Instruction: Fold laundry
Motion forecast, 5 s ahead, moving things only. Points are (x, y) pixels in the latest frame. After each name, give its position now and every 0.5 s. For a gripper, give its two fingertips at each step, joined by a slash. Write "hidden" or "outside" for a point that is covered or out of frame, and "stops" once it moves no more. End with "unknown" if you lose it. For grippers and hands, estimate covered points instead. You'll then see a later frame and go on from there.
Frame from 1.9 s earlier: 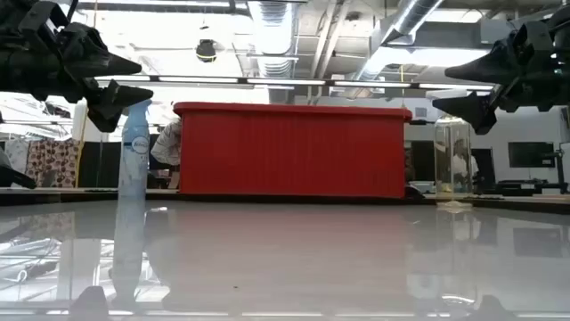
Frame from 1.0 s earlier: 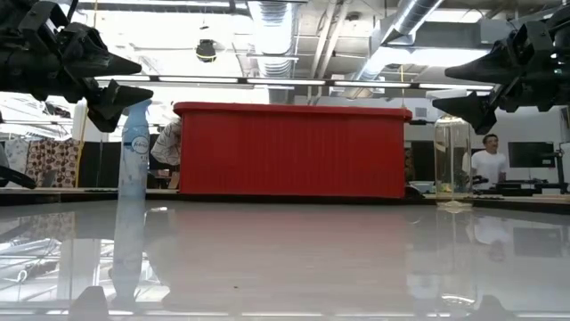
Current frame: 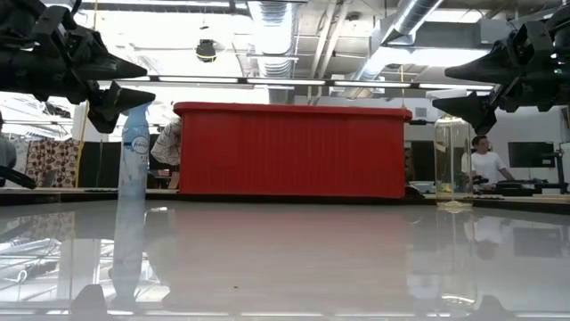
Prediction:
robot's left gripper: (155, 97)/(147, 76) (155, 95)/(149, 71) (156, 98)/(158, 74) (159, 49)/(156, 22) outside outside outside (232, 3)/outside (227, 33)/(236, 33) (225, 85)/(222, 91) (213, 105)/(206, 110)
robot's right gripper: (442, 82)/(431, 112) (442, 82)/(431, 112) (441, 80)/(431, 110) (459, 6)/(436, 50) outside outside outside outside outside outside/(379, 27) (373, 6)/(376, 35)

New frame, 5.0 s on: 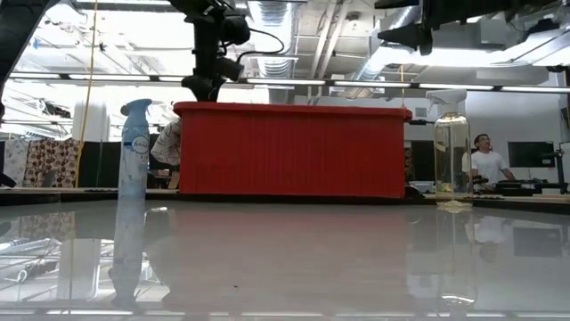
white leaf-print shirt: (189, 139) (189, 139) (189, 139) (189, 139) (203, 127) (229, 80) (270, 51) (293, 39) (322, 69) (376, 109) (407, 123)
robot's left gripper: (213, 105)/(206, 110) (208, 117)/(200, 121) (204, 124)/(198, 126) (203, 120)/(203, 120) (228, 72)/(228, 72) outside outside outside outside outside outside
robot's right gripper: (373, 6)/(376, 35) (373, 11)/(377, 40) (373, 11)/(377, 39) (373, 9)/(377, 38) (373, 10)/(377, 39) (374, 12)/(378, 40) (373, 12)/(378, 41) (373, 11)/(378, 40) outside outside (419, 9)/(405, 49)

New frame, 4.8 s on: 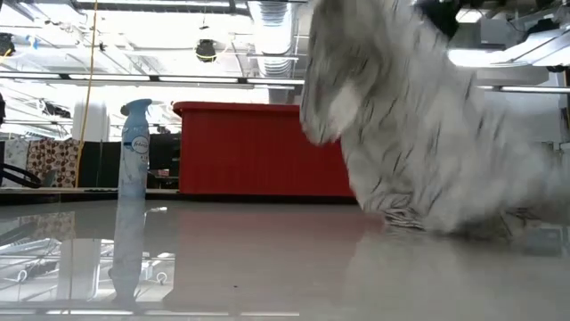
white leaf-print shirt: (416, 125) (394, 120) (363, 111) (330, 99) (341, 106) (351, 105) (366, 108) (410, 165) (452, 184) (445, 211) (445, 211)
robot's left gripper: outside outside outside outside outside (295, 22)/(295, 22) (282, 66)/(282, 66) (252, 154)/(251, 153) (276, 150)/(267, 136) (345, 124)/(344, 111) (331, 146)/(325, 134)
robot's right gripper: outside/(402, 17) (401, 31)/(391, 68) (385, 19)/(378, 66) outside/(351, 36) (345, 14)/(345, 16) (361, 10)/(361, 12) (382, 37)/(382, 39) (465, 101)/(458, 109) outside/(541, 125) (534, 143)/(483, 161) (439, 175)/(422, 178)

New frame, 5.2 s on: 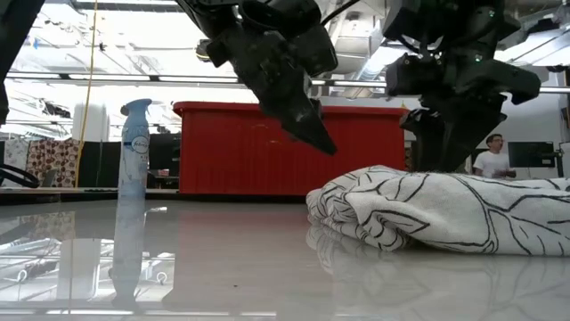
white leaf-print shirt: (445, 211) (445, 211) (443, 209) (440, 207) (419, 187) (373, 139) (349, 102) (360, 96) (364, 169) (343, 254) (343, 254)
robot's left gripper: (335, 152)/(329, 142) (329, 177)/(323, 170) (335, 198)/(329, 193) (327, 202)/(326, 202) (315, 156)/(315, 156) (325, 52)/(325, 52) outside outside outside (356, 3)/outside (339, 123)/(360, 111)
robot's right gripper: (444, 176)/(423, 179) (452, 221)/(427, 219) (441, 210)/(426, 210) (428, 200)/(428, 201) (403, 133)/(402, 133) (404, 60)/(404, 60) outside outside outside outside outside/(555, 84)

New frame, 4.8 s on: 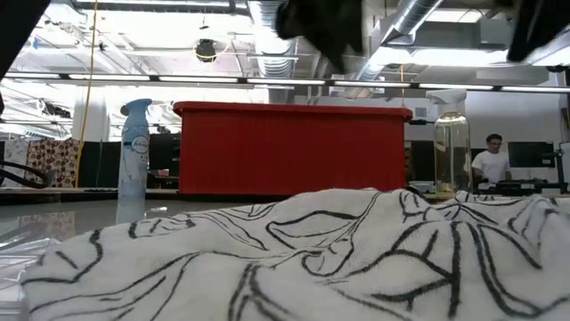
white leaf-print shirt: (343, 254) (343, 254) (343, 254) (343, 254) (338, 254) (331, 254) (312, 225) (298, 203) stops
robot's left gripper: (334, 82)/(349, 70) (308, 142)/(329, 125) (258, 140)/(266, 121) (271, 194)/(278, 186) (274, 219)/(279, 217) (269, 225)/(269, 225) (208, 91)/(208, 90) (175, 84)/(175, 84) (176, 85)/(176, 85) (180, 85)/(180, 85) (180, 85)/(180, 85)
robot's right gripper: (540, 58)/(520, 70) outside outside outside outside outside (436, 83)/(433, 91) (354, 131)/(345, 129) (344, 190)/(330, 184) (352, 190)/(341, 188) (354, 199)/(349, 198)

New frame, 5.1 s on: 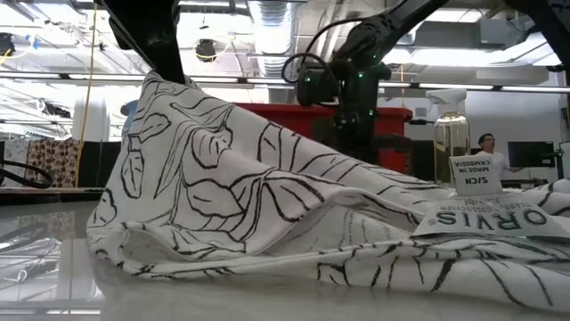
white leaf-print shirt: (295, 203) (298, 183) (265, 143) (280, 128) (295, 114) (295, 136) (287, 157) (288, 160) (289, 181) (287, 198) (285, 220)
robot's left gripper: (179, 85)/(179, 85) (186, 45)/(186, 45) (204, 2)/(204, 2) outside outside outside outside outside (118, 49)/(118, 49) (145, 116)/(145, 116) (150, 126)/(151, 131)
robot's right gripper: (353, 195)/(352, 194) (358, 131)/(358, 131) (395, 46)/(395, 46) outside outside outside outside outside (439, 19)/(439, 19) (411, 101)/(412, 101) (405, 131)/(415, 131)

